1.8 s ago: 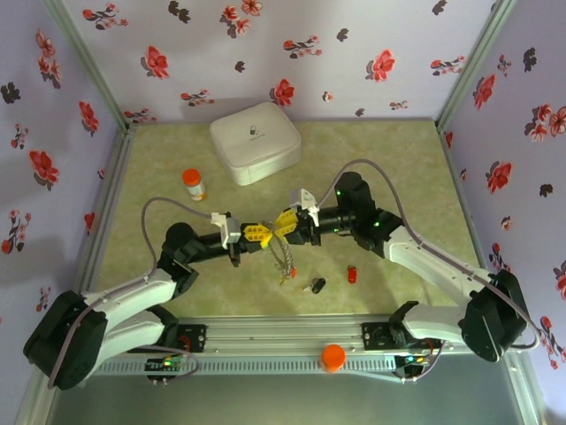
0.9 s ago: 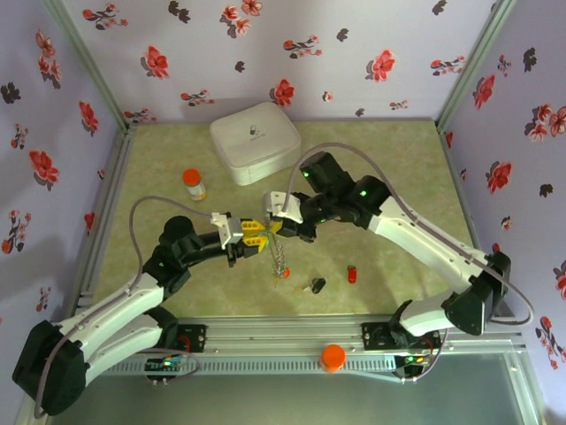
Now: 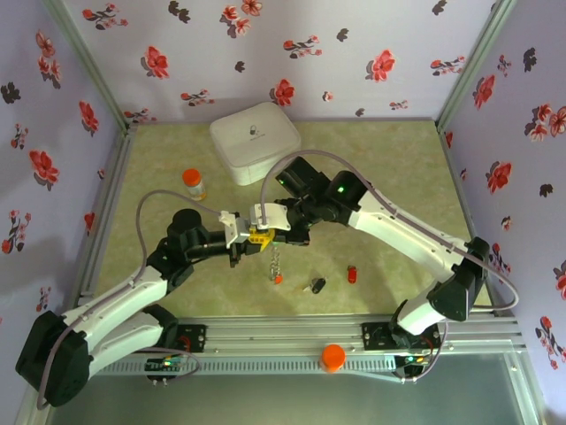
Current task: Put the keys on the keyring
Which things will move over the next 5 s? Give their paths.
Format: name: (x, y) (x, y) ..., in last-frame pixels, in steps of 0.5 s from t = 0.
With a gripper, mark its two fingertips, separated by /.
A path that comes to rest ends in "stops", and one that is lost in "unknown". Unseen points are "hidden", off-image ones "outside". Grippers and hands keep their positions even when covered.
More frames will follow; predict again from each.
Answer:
robot's left gripper: (271, 238)/(271, 238) (270, 238)/(271, 238) (270, 233)/(270, 233) (270, 235)/(270, 235) (266, 227)/(270, 239) (269, 230)/(271, 238) (273, 240)/(273, 240) stops
robot's right gripper: (272, 237)/(272, 237) (290, 238)/(292, 226) (277, 234)/(278, 224) (273, 235)/(274, 231) (275, 233)/(275, 233) (275, 238)/(275, 237) (276, 239)/(276, 239) (283, 245)/(283, 236) (279, 241)/(279, 236) (277, 242)/(277, 241) (277, 246)/(277, 235)

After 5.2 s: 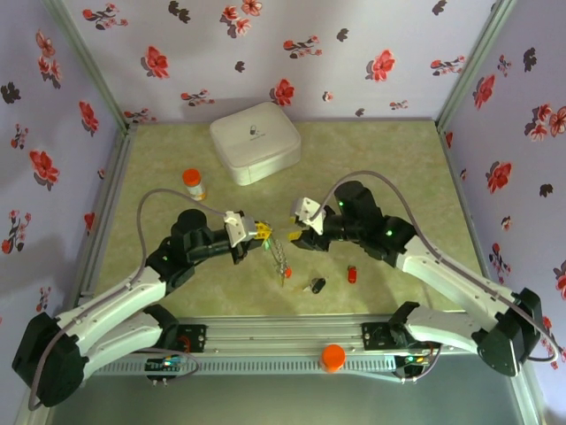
large metal keyring with tagged keys: (277, 251) (271, 242) stops
key with green tag: (266, 243) (256, 236) stops
key with black tag: (315, 286) (315, 286) (315, 286) (315, 286) (315, 286) (314, 285) (303, 278) (300, 274) stops
robot's left gripper: (271, 231)/(271, 232) (264, 220)/(264, 220) stops
robot's right gripper: (288, 235)/(291, 223) (302, 222)/(308, 217) (308, 250)/(319, 248) (321, 285)/(336, 283) (320, 277)/(331, 279) (326, 276)/(326, 276) (308, 269)/(308, 269) (305, 264)/(307, 264) stops

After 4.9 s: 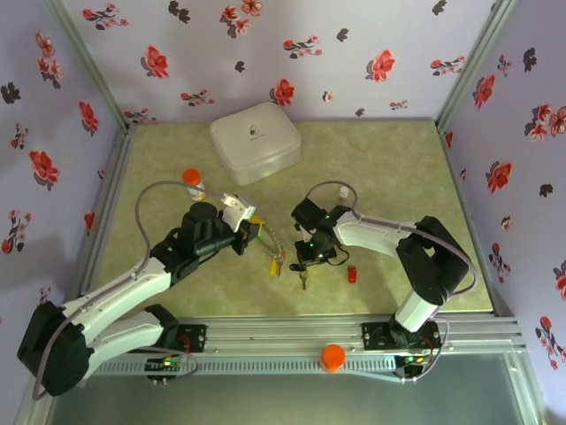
large metal keyring with tagged keys: (270, 242) (270, 242) (270, 242) (270, 242) (269, 241) (269, 241) (274, 248) (280, 258) (282, 264) stops
key with black tag: (300, 274) (300, 274) (300, 274) (300, 272) (300, 268) (301, 264) (299, 247) (295, 239) (289, 250) stops
robot's left gripper: (262, 221)/(262, 222) (262, 221)/(262, 222) (262, 221)/(262, 222) (262, 222)/(262, 222) (262, 222)/(262, 222) (262, 221)/(262, 222) (266, 230)/(267, 231) (275, 242)/(276, 242) (279, 245)/(279, 245) stops
robot's right gripper: (305, 263)/(308, 262) (304, 264)/(307, 264) (305, 264)/(306, 264) (305, 265)/(305, 265) (305, 265)/(305, 265) (306, 260)/(306, 260) (305, 235)/(305, 235) (295, 237)/(295, 237) (289, 246)/(289, 246) stops

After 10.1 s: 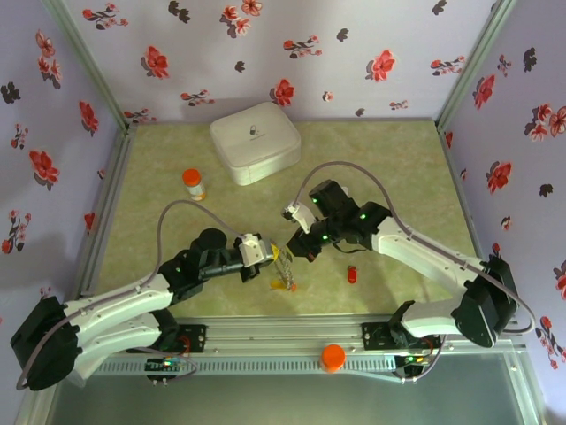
key with black tag: (288, 255) (287, 257) (287, 255) (287, 256) (288, 260) (289, 266) stops
robot's right gripper: (288, 248)/(288, 247) (286, 250)/(287, 250) (287, 247)/(287, 247) (285, 245)/(290, 239) (298, 249)/(302, 236) (289, 255)/(291, 244) (289, 256)/(290, 248) (290, 258)/(290, 252) (289, 259)/(289, 254) (289, 256)/(289, 256) (287, 249)/(287, 249)

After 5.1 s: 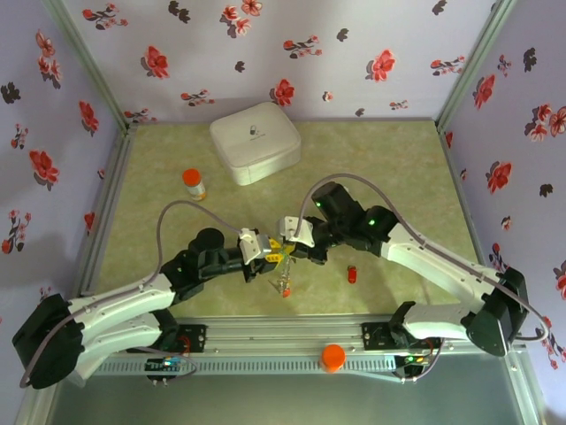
key with black tag: (286, 270) (289, 273) (292, 276) (292, 277) (291, 277) (292, 277) (287, 277) (295, 277) (290, 276) (289, 277) (294, 279)
robot's right gripper: (287, 250)/(287, 250) (286, 252)/(286, 243) (295, 257)/(297, 246) (295, 254)/(297, 244) (293, 252)/(294, 245) (294, 252)/(294, 251) (293, 251)/(293, 250) (291, 252)/(292, 243) (291, 249)/(292, 249) (292, 248)/(292, 247) (290, 252)/(290, 252)

